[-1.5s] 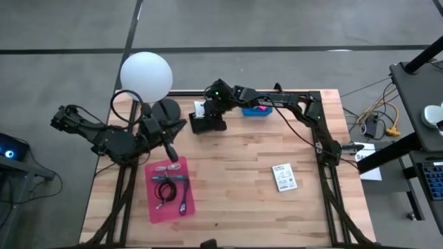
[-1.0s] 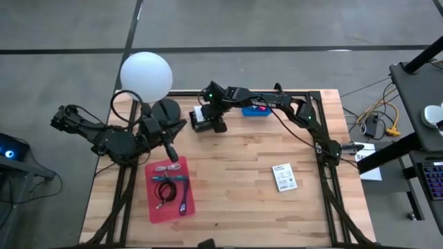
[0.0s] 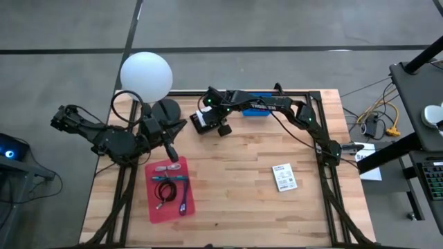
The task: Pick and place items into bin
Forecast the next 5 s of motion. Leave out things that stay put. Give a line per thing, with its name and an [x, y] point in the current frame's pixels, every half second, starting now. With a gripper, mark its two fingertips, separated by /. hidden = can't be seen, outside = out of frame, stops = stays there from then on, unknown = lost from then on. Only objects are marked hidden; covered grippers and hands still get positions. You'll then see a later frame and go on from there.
robot's left gripper: [187, 120]/[187, 120] [187, 120]/[187, 120] [187, 120]/[187, 120] [193, 126]/[193, 126] [201, 138]/[201, 139] [216, 142]/[218, 149] [242, 154]/[242, 160] [259, 158]/[260, 162] [260, 158]/[260, 161] [254, 164]/[255, 167] [251, 171]/[253, 173]
robot's right gripper: [209, 124]/[209, 123] [210, 124]/[208, 120] [209, 113]/[209, 110] [231, 121]/[231, 119] [261, 149]/[263, 143] [283, 166]/[287, 155] [286, 179]/[288, 169] [285, 183]/[285, 173] [291, 177]/[295, 169] [288, 172]/[295, 169] [283, 180]/[289, 178]

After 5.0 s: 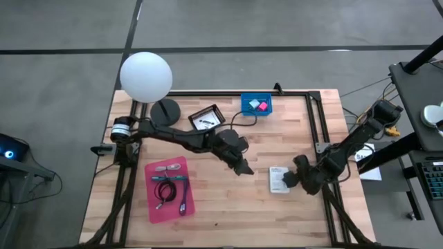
white cable package: [279, 180] [276, 181] [274, 182] [271, 183] [270, 183] [269, 184] [261, 188] [256, 191] [254, 191] [251, 192] [247, 194]
robot's left gripper: [251, 171]/[253, 173] [244, 177]/[247, 178] [250, 177]/[253, 177] [249, 180]/[253, 180] [249, 183]/[253, 183] [249, 182]/[252, 182] [249, 182]/[252, 182] [243, 186]/[247, 187] stops
robot's right gripper: [283, 180]/[289, 178] [278, 179]/[283, 178] [273, 176]/[278, 175] [275, 183]/[280, 181] [272, 184]/[276, 183] [274, 184]/[279, 182] [265, 186]/[270, 184] [259, 187]/[264, 186] [260, 194]/[265, 193] [251, 196]/[255, 195] [248, 196]/[250, 195]

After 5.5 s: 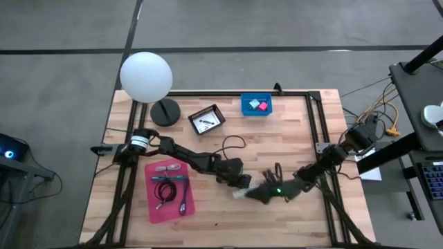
white cable package: [246, 192] [276, 219] stops
robot's left gripper: [244, 190]/[248, 191] [244, 194]/[247, 195] [251, 196]/[253, 197] [255, 192]/[257, 194] [255, 192]/[257, 194] [254, 194]/[256, 196] [253, 195]/[255, 197] stops
robot's right gripper: [243, 191]/[245, 189] [238, 193]/[240, 188] [275, 212]/[275, 202] [292, 223]/[288, 212] [284, 228]/[282, 216] [271, 224]/[271, 213] [270, 225]/[271, 208] [272, 224]/[274, 208] [270, 219]/[271, 207] [269, 215]/[270, 210] [270, 213]/[270, 211]

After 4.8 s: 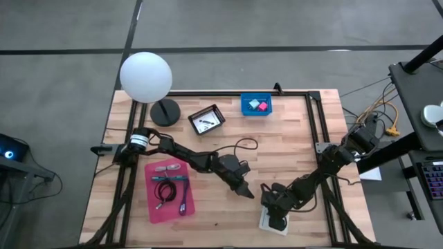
white cable package: [274, 221] [275, 222] [275, 223] [275, 221] [273, 210] [263, 198] [250, 177] [241, 152] [232, 128] [225, 118] [220, 116]
robot's left gripper: [252, 196]/[253, 198] [252, 196]/[253, 198] [251, 195]/[253, 196] [251, 195]/[252, 196] [253, 187]/[254, 188] [244, 154]/[244, 158] [228, 136]/[229, 142] [217, 129]/[218, 134] [208, 113]/[211, 118] [203, 107]/[206, 112] [202, 106]/[206, 110]
robot's right gripper: [270, 214]/[270, 211] [271, 212]/[271, 212] [271, 212]/[271, 212] [273, 210]/[273, 210] [271, 198]/[271, 198] [264, 186]/[264, 186] [251, 168]/[251, 168] [242, 141]/[242, 141] [232, 118]/[232, 118] [219, 104]/[219, 104] [210, 99]/[210, 99]

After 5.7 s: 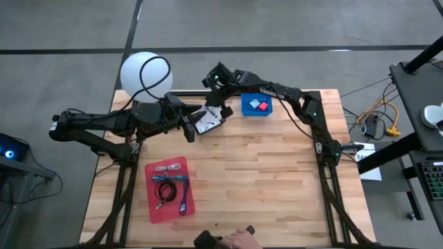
robot's left gripper: [202, 106]/[206, 110] [202, 106]/[206, 110] [202, 106]/[206, 110] [202, 106]/[206, 110] [202, 109]/[205, 113] [191, 125]/[191, 132] [173, 134]/[170, 141] [149, 157]/[142, 164] [139, 162]/[132, 168] [164, 144]/[161, 151] [168, 144]/[168, 145]
robot's right gripper: [205, 106]/[205, 106] [204, 107]/[204, 107] [204, 108]/[204, 108] [208, 110]/[207, 107] [210, 108]/[210, 106] [218, 108]/[218, 106] [255, 134]/[254, 132] [280, 141]/[279, 139] [289, 142]/[288, 140] [288, 142]/[288, 140] [280, 141]/[280, 140]

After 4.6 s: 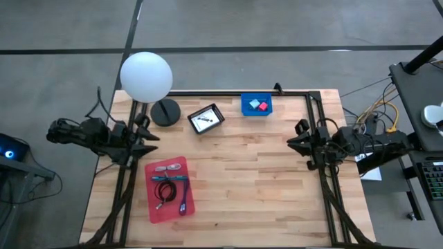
robot's left gripper: [167, 144]/[165, 150] [166, 144]/[166, 144] [172, 147]/[172, 147] stops
robot's right gripper: [287, 143]/[286, 141] [280, 141]/[280, 140] [281, 137]/[281, 137] [278, 146]/[278, 146] [282, 147]/[282, 147] stops

